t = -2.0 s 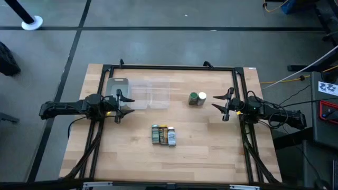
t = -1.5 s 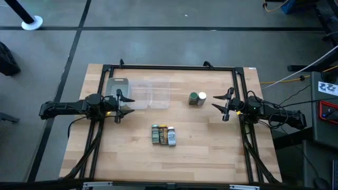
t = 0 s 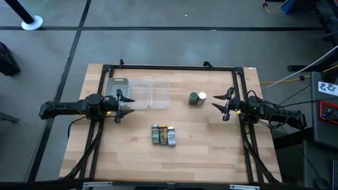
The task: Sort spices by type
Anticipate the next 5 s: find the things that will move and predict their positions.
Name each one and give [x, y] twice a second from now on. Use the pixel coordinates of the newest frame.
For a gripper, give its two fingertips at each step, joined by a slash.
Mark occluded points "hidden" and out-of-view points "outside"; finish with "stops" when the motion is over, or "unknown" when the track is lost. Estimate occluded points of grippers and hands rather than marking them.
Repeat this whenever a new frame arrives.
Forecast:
white-capped spice jar: [201, 99] [201, 99] [201, 99] [201, 99] [201, 99] [201, 99] [201, 99] [201, 99] [201, 99] [200, 97] [198, 91]
robot's right gripper: [212, 104]/[213, 97] [214, 95]/[216, 90] [209, 95]/[213, 87] [204, 95]/[207, 86] [201, 101]/[202, 93] [201, 100]/[202, 91] [199, 99]/[200, 90] [201, 100]/[202, 91] [200, 101]/[201, 94] [203, 102]/[203, 95] [199, 90]/[200, 83]

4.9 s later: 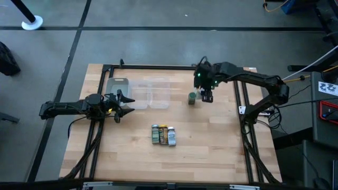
white-capped spice jar: [200, 93] [190, 83] [170, 93] [169, 95] [168, 96] stops
robot's right gripper: [201, 94]/[202, 87] [191, 85]/[192, 78] [171, 95]/[170, 88] [169, 101]/[167, 94] [167, 101]/[165, 93] [175, 93]/[173, 84] [189, 93]/[188, 84] [197, 101]/[196, 93] [197, 99]/[197, 91] [198, 100]/[197, 92] [193, 97]/[192, 89]

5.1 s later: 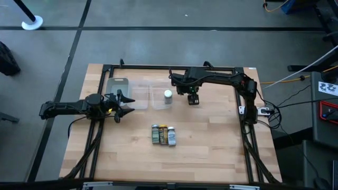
green-capped spice jar: hidden hidden hidden hidden hidden hidden hidden hidden hidden [167, 80] [146, 84]
robot's left gripper: [135, 101]/[135, 109] [135, 101]/[135, 109] [135, 101]/[135, 109] [135, 101]/[135, 109] [135, 101]/[135, 109] [135, 101]/[135, 109] [135, 101]/[135, 109] [135, 101]/[135, 109] [134, 97]/[134, 105] [132, 91]/[134, 98] [130, 88]/[133, 94]
robot's right gripper: [193, 97]/[192, 89] [193, 96]/[192, 88] [194, 96]/[193, 88] [193, 96]/[192, 87] [193, 96]/[192, 87] [192, 97]/[192, 88] [193, 98]/[192, 91] [194, 97]/[194, 90] [190, 87]/[190, 80] [171, 81]/[171, 74] [152, 86]/[151, 78]

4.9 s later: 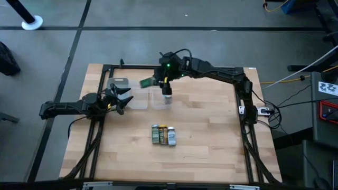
green-capped spice jar: [147, 82] [143, 92] [140, 91] [141, 94] [142, 95] [143, 97] stops
robot's left gripper: [131, 89]/[133, 96] [128, 85]/[132, 91] [130, 88]/[134, 93] [131, 92]/[136, 96] [131, 93]/[136, 97] [132, 93]/[136, 97] [132, 94]/[137, 98] [134, 90]/[138, 95] [143, 97]/[145, 103] [149, 109]/[152, 115] [144, 129]/[150, 132]
robot's right gripper: [154, 85]/[154, 77] [148, 94]/[148, 86] [146, 93]/[145, 86] [146, 96]/[146, 89] [144, 98]/[144, 91] [143, 100]/[143, 93] [144, 100]/[143, 92] [147, 92]/[147, 84] [169, 85]/[169, 75] [185, 79]/[186, 71] [191, 82]/[191, 75]

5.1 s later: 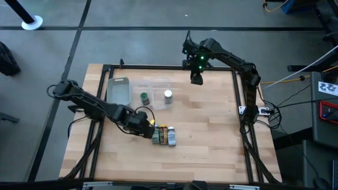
green-capped spice jar with green label: [155, 134] [155, 134] [156, 134] [149, 136] [144, 138] [143, 134] [145, 129] hidden [134, 82] stops
robot's left gripper: [144, 133]/[151, 135] [151, 134]/[158, 134] [153, 130]/[160, 130] [148, 135]/[156, 135] [142, 132]/[149, 134] [144, 131]/[149, 133] [145, 111]/[150, 113] [135, 85]/[141, 87] [133, 78]/[139, 79] [133, 79]/[138, 80] [131, 81]/[137, 83]
robot's right gripper: [192, 84]/[192, 77] [193, 85]/[192, 78] [191, 84]/[191, 77] [192, 83]/[191, 76] [192, 82]/[192, 74] [193, 79]/[193, 72] [194, 70]/[194, 61] [200, 68]/[200, 61] [190, 77]/[190, 70] [182, 90]/[183, 83] [181, 96]/[181, 88]

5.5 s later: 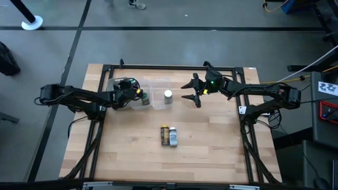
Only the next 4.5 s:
robot's left gripper: [132, 81]/[137, 83] [134, 81]/[140, 83] [135, 83]/[141, 84] [134, 81]/[141, 83] [137, 79]/[143, 81] [152, 99]/[154, 100] [156, 120]/[162, 120] [158, 133]/[166, 133] [161, 132]/[168, 132] [159, 130]/[166, 132]

